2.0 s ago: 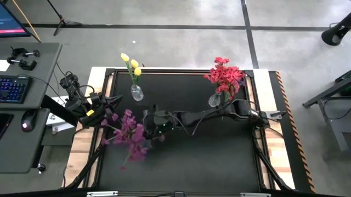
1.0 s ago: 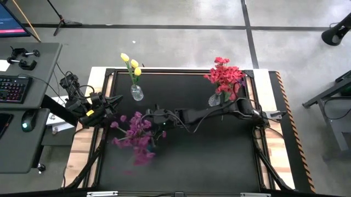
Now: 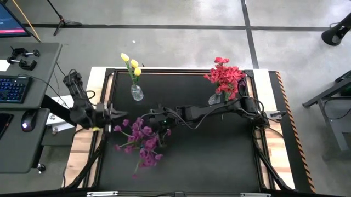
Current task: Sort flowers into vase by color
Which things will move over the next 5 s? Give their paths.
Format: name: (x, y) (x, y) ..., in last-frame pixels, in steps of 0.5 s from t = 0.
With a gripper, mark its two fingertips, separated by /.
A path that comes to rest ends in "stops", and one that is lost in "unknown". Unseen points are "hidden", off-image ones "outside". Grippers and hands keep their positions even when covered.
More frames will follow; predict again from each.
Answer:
purple flower bouquet: (141, 140) (142, 140) (142, 140) (149, 136) (155, 134) (157, 133) (158, 129) (159, 126) stops
blue glass vase: (149, 146) (149, 146) (149, 146) (151, 147) (153, 148) (155, 147) (157, 146) (159, 144) stops
left gripper: (128, 112)/(128, 114) (133, 136)/(133, 138) (141, 138)/(140, 142) (145, 134)/(143, 148) (147, 131)/(145, 151) (148, 130)/(146, 151) (150, 129)/(148, 150) (151, 127)/(149, 149) (153, 126)/(151, 148) (155, 124)/(153, 146) (158, 124)/(155, 145)
right gripper: (144, 133)/(145, 135) (144, 132)/(145, 135) (143, 129)/(146, 134) (140, 116)/(149, 130) (139, 104)/(149, 124) (138, 102)/(147, 122) (136, 103)/(145, 123) stops

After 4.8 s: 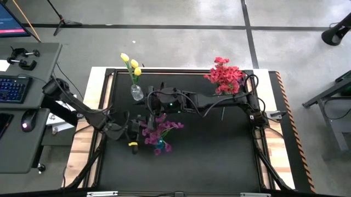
left gripper: (157, 123)/(154, 145) (159, 125)/(156, 145) (161, 126)/(158, 144) (162, 129)/(160, 143) (162, 131)/(160, 140) (161, 133)/(160, 140) (160, 134)/(159, 141) (159, 136)/(157, 142) (155, 127)/(150, 146) (151, 124)/(145, 143) (148, 127)/(144, 139)
right gripper: (134, 104)/(143, 124) (134, 104)/(143, 123) (134, 103)/(143, 123) (133, 101)/(141, 121) (131, 98)/(138, 117) (132, 87)/(135, 106) (135, 73)/(132, 88) (138, 72)/(136, 89) (138, 72)/(136, 89) (138, 73)/(136, 89) (159, 71)/(157, 86)

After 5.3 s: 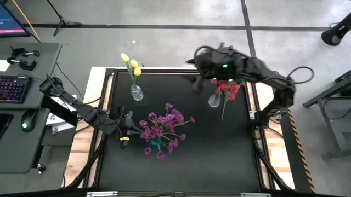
purple flower bouquet: (230, 90) (230, 90) (230, 90) (230, 90) (230, 90) (230, 90) (230, 90) (230, 90) (230, 90) (230, 90) (235, 74)
right gripper: (186, 62)/(183, 77) (227, 59)/(233, 72) (240, 57)/(250, 67) (242, 61)/(256, 69) (235, 69)/(251, 76) (228, 78)/(245, 83) (223, 87)/(240, 91) (222, 93)/(235, 96) (223, 97)/(231, 99) (225, 98)/(229, 99) (229, 88)/(231, 89)

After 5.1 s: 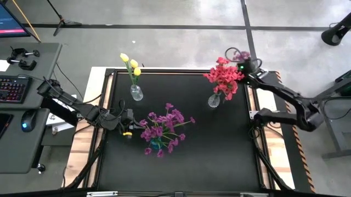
purple flower bouquet: (237, 70) (256, 49) (271, 39) (270, 25) (245, 44) (211, 84) (186, 121) (159, 153) (136, 165) (128, 164) (126, 158)
left gripper: (146, 127)/(146, 129) (146, 127)/(146, 129) (146, 127)/(146, 129) (146, 127)/(146, 129) (146, 127)/(146, 130) (146, 129)/(146, 131) (145, 132)/(145, 134) (144, 134)/(144, 136) (145, 133)/(144, 136) (150, 128)/(145, 138) (160, 124)/(150, 141)
right gripper: (230, 85)/(232, 86) (242, 61)/(244, 60) (255, 47)/(257, 46) (251, 35)/(254, 33) (228, 57)/(230, 58) (201, 98)/(201, 101) (181, 122)/(181, 125) (161, 145)/(162, 147) (142, 158)/(144, 160) (136, 155)/(137, 157) (137, 150)/(139, 152)

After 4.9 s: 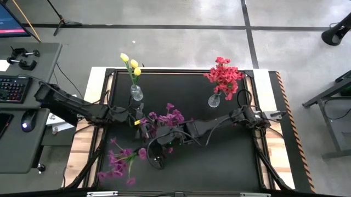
purple flower bouquet: (127, 158) (126, 155) (125, 148) (125, 140) (127, 132) (130, 124) (130, 121) (129, 121) (123, 123) (133, 135) (158, 157)
left gripper: (159, 124)/(149, 141) (165, 125)/(154, 142) (164, 129)/(155, 141) (163, 132)/(157, 140) stops
right gripper: (137, 150)/(139, 153) (137, 149)/(138, 151) (135, 144)/(137, 146) (134, 138)/(135, 141) (136, 132)/(137, 135) (138, 126)/(138, 129) (139, 124)/(138, 126) (138, 124)/(137, 126) (133, 125)/(132, 127) (144, 134)/(145, 136) (169, 155)/(171, 158)

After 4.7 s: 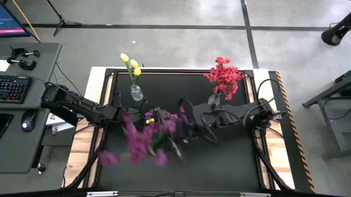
purple flower bouquet: (142, 142) (169, 168) (192, 178) (199, 140) (193, 128) (182, 123) (175, 118) (171, 116) (170, 114) (167, 115) (163, 120)
right gripper: (154, 139)/(155, 142) (180, 166)/(182, 168) (202, 182)/(204, 184) (200, 155)/(201, 157) (188, 140)/(188, 142) (177, 133)/(176, 136) (171, 129)/(170, 132) (167, 126)/(166, 129) (166, 125)/(166, 128) (165, 125)/(164, 128) (163, 129)/(163, 132)

